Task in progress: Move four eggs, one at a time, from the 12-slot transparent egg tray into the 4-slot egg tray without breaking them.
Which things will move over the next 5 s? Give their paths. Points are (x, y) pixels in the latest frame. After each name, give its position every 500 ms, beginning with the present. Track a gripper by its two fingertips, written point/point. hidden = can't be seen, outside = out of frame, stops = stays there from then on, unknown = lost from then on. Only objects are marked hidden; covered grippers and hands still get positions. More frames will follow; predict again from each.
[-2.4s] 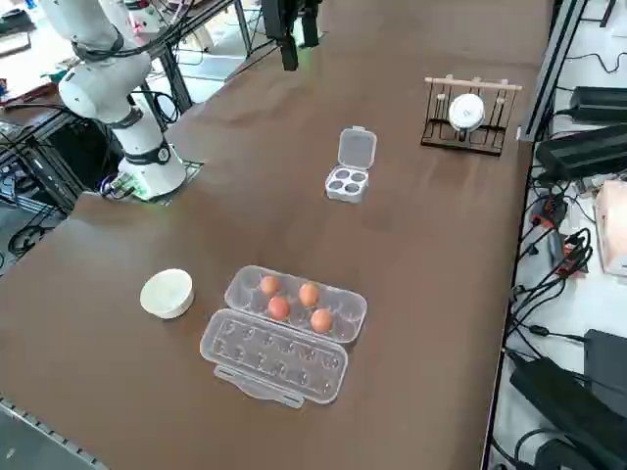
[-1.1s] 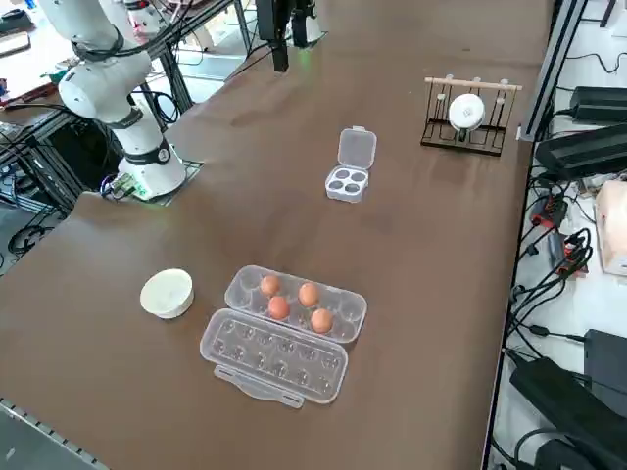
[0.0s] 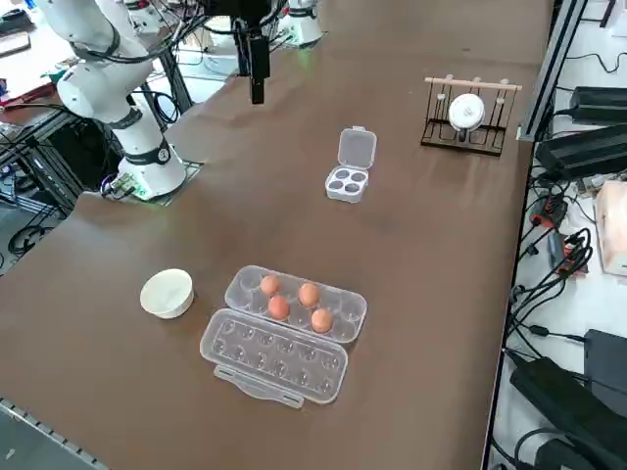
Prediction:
gripper: (257, 103)/(245, 77) (256, 159)/(233, 134) (246, 195)/(223, 174) (249, 219)/(225, 197) (266, 254)/(238, 236) (273, 274)/(242, 257) (279, 283)/(249, 266) (280, 287)/(250, 270) (283, 293)/(253, 276) stops

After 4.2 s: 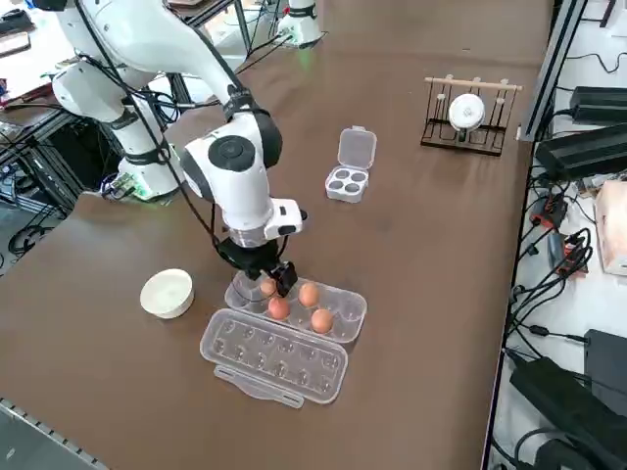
brown egg: (269, 285) (269, 285) (269, 285) (269, 284) (270, 279) (276, 266) (295, 226) (313, 186) (330, 155) (343, 152) (352, 150)
gripper: (284, 294)/(255, 278) (283, 294)/(256, 279) (283, 294)/(256, 280) (280, 293)/(261, 282) (280, 292)/(261, 282) (283, 275)/(264, 263) (278, 230)/(266, 212) (306, 187)/(302, 168) (335, 160)/(337, 145) (349, 158)/(354, 145) (349, 156)/(355, 143)

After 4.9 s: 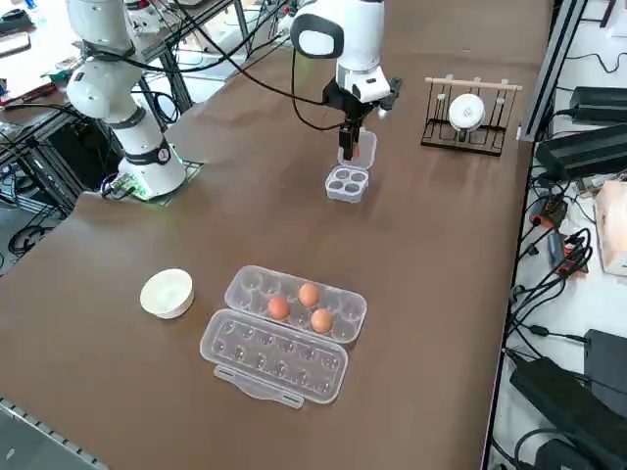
brown egg: (352, 150) (354, 149) (356, 149) (358, 149) (358, 159) (353, 161) (348, 164) (345, 167) (342, 170) stops
gripper: (348, 158)/(354, 146) (351, 148)/(357, 136) (352, 149)/(358, 137) (355, 156)/(361, 144) (355, 166)/(361, 154) (349, 170)/(355, 159) (345, 171)/(350, 160) (344, 172)/(350, 159) (342, 174)/(351, 155) (345, 170)/(356, 150) (330, 200)/(333, 173)

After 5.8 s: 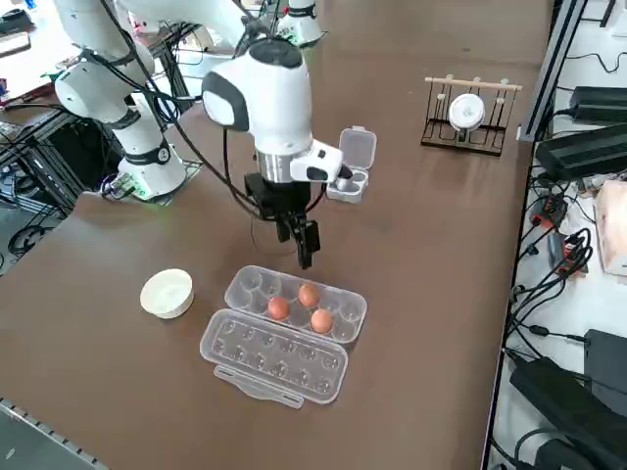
brown egg: (309, 294) (309, 294) (309, 294) (309, 294) (309, 294) (308, 294) (307, 295) (307, 295) (308, 295) (309, 294) (309, 271)
gripper: (305, 265)/(284, 238) (317, 278)/(288, 256) (322, 281)/(290, 263) (322, 299)/(290, 283) (321, 302)/(290, 286) (319, 303)/(291, 288) (318, 304)/(293, 291) (317, 303)/(298, 293) (318, 303)/(299, 293) (318, 301)/(299, 290) (318, 280)/(300, 266)

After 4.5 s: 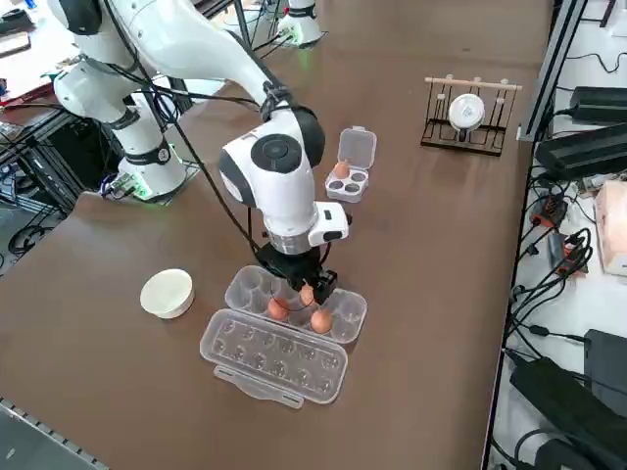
brown egg: (309, 294) (309, 271) (329, 230) (349, 188) (363, 164) (364, 163) (358, 170) stops
gripper: (318, 301)/(299, 290) (318, 280)/(300, 266) (327, 241)/(315, 224) (352, 196)/(346, 180) (368, 163)/(365, 148) (364, 173)/(363, 159) (358, 177)/(357, 164) (358, 172)/(358, 161) (357, 171)/(357, 162) (364, 166)/(365, 143) (352, 197)/(352, 170)

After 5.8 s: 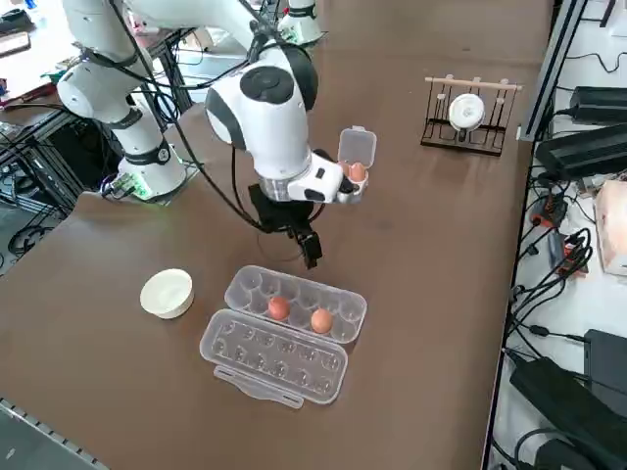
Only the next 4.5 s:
gripper: (311, 264)/(294, 234) (300, 289)/(274, 265) (295, 298)/(266, 278) (286, 306)/(255, 288) (285, 309)/(254, 292) (287, 311)/(256, 294) (290, 312)/(259, 297) (291, 315)/(261, 300) (288, 317)/(263, 303) (288, 316)/(268, 306)

